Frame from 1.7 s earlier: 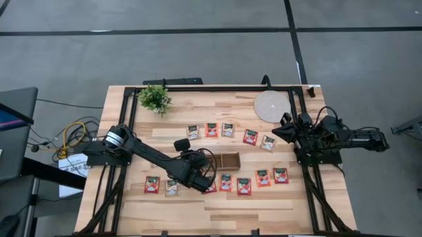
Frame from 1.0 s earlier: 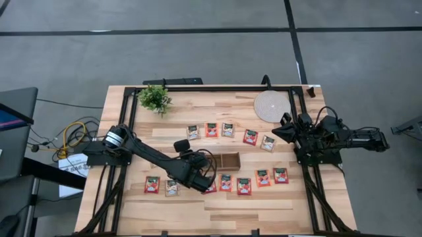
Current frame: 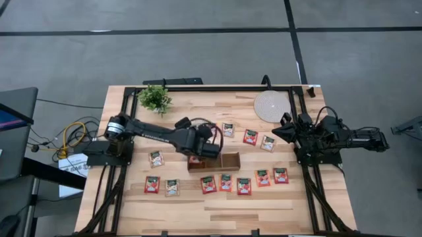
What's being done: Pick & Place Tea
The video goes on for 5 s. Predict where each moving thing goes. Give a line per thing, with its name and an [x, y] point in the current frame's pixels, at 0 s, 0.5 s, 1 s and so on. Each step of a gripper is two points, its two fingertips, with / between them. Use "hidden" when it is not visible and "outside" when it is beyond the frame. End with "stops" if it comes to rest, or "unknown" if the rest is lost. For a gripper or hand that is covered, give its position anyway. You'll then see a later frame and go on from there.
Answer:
robot's left gripper: [195, 134]/[196, 136] [195, 139]/[197, 141] [194, 143]/[196, 145] [194, 146]/[196, 149] [194, 148]/[196, 150] [192, 151]/[194, 153] [200, 134]/[201, 136] [212, 112]/[213, 115] [212, 114]/[215, 120] [210, 117]/[212, 122] [208, 121]/[211, 126]

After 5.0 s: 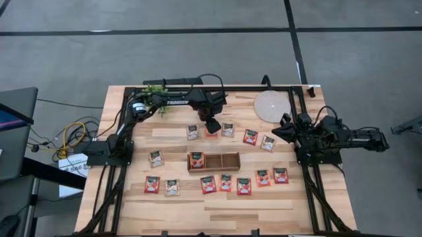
orange tea bag: [211, 130] [211, 128] [212, 127] hidden hidden hidden hidden hidden [198, 163] stops
robot's left gripper: [208, 121]/[211, 126] [207, 123]/[210, 127] [208, 124]/[209, 125] [212, 118]/[212, 118] [204, 111]/[204, 111] [210, 139]/[210, 139] [201, 165]/[201, 165] [197, 160]/[197, 160] [193, 156]/[193, 156] stops

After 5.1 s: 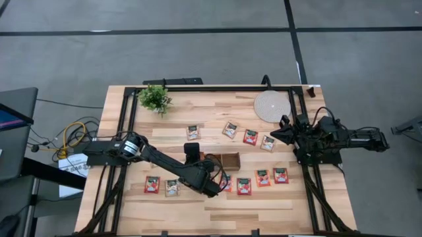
robot's left gripper: [192, 153]/[192, 153] [192, 152]/[192, 156] [184, 142]/[187, 146] [159, 139]/[162, 143] stops
robot's right gripper: [270, 134]/[270, 134] [270, 134]/[270, 134] [270, 140]/[270, 140] [257, 166]/[257, 166] [254, 184]/[254, 184] [266, 175]/[266, 171] [266, 172]/[266, 166] [267, 173]/[267, 166] [265, 174]/[265, 167] stops

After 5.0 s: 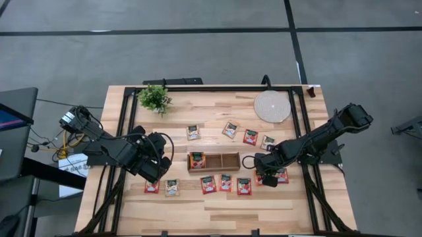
orange tea bag: [262, 178] [262, 177] [262, 175] [261, 173] [258, 169] [236, 159] [222, 157] [221, 153] [220, 149] stops
robot's left gripper: [159, 140]/[162, 144] [159, 140]/[162, 144] [159, 140]/[162, 144] [159, 140]/[162, 144] [169, 145]/[171, 150] [183, 147]/[184, 152] [203, 143]/[204, 148] [210, 147]/[210, 152] [214, 144]/[215, 149] [209, 142]/[210, 146] [212, 141]/[212, 145]
robot's right gripper: [264, 171]/[264, 170] [264, 173]/[264, 167] [265, 172]/[266, 169] [265, 169]/[265, 169] [262, 165]/[262, 165] [240, 156]/[240, 156] [227, 153]/[227, 153] [225, 150]/[225, 150] stops

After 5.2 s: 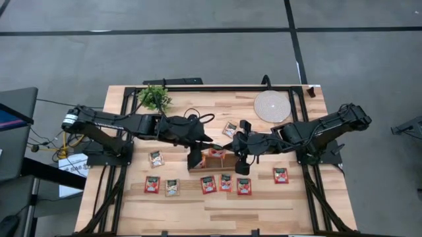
orange tea bag: [217, 151] [214, 152] [210, 153] [207, 155] [202, 157] [198, 159] stops
robot's left gripper: [214, 141]/[214, 145] [214, 144]/[214, 145] [213, 144]/[213, 144] [202, 151]/[202, 151] [197, 153]/[197, 153] [195, 154]/[195, 154] [194, 155]/[194, 155] stops
robot's right gripper: [223, 148]/[223, 148] [223, 147]/[223, 147] [223, 148]/[223, 147] [233, 151]/[233, 146] [236, 151]/[236, 147] [234, 151]/[234, 147] [233, 151]/[234, 147] [232, 151]/[233, 147] [232, 151]/[233, 147] [232, 151]/[233, 147] [233, 159]/[233, 155]

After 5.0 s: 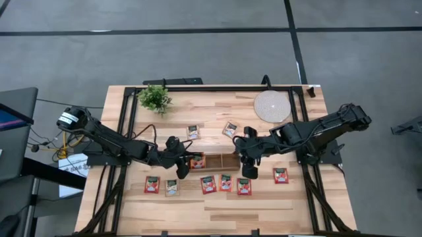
orange tea bag: [197, 161] [197, 160] [197, 160] [197, 160] [196, 160] [188, 159] stops
orange tea bag: [226, 183] [226, 183] hidden hidden hidden hidden hidden [232, 196] stops
wooden compartment box: [214, 162] [214, 162] [214, 162] [214, 162] [212, 162] [204, 161] stops
robot's left gripper: [194, 155]/[195, 158] [186, 155]/[187, 158] stops
robot's right gripper: [233, 159]/[233, 155] [236, 186]/[235, 182] [226, 192]/[226, 188] [224, 185]/[224, 182] [225, 187]/[226, 184] [230, 194]/[230, 190] [229, 195]/[230, 191] [236, 186]/[237, 183] [237, 188]/[238, 184] [237, 190]/[238, 185] [235, 190]/[236, 184]

